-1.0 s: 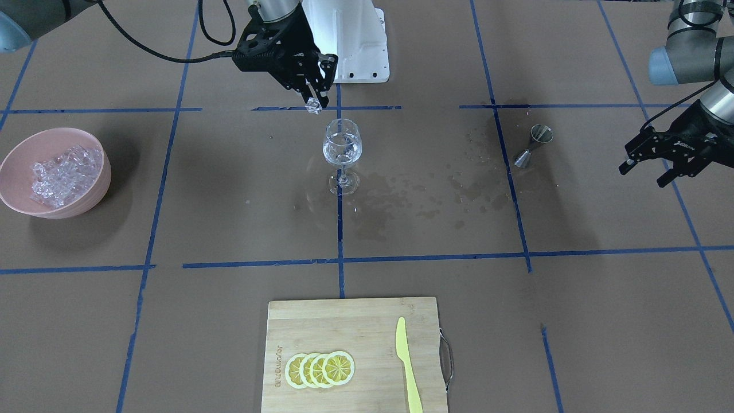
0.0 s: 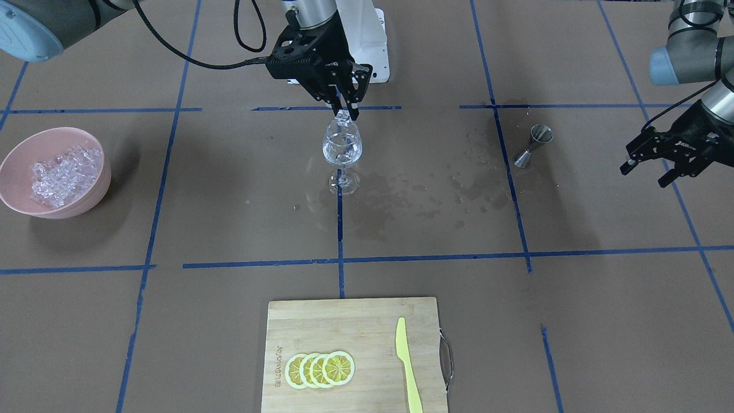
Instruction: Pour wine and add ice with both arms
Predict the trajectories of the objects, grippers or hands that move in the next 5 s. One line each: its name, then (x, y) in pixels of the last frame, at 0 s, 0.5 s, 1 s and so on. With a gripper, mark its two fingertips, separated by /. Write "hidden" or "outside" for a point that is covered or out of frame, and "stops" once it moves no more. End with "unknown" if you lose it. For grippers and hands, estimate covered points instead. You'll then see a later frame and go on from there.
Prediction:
clear ice cube: (343, 117) (342, 134) (342, 146) stops
robot's left gripper: (659, 184)/(623, 172) (659, 184)/(624, 172) (660, 183)/(625, 171) (675, 184)/(638, 171) outside/(691, 174) outside/(733, 168) outside outside outside outside outside
robot's right gripper: (356, 118)/(344, 118) (359, 122)/(338, 121) (362, 119)/(322, 117) (271, 124)/(232, 119) (125, 149)/(76, 146) outside outside outside outside stops

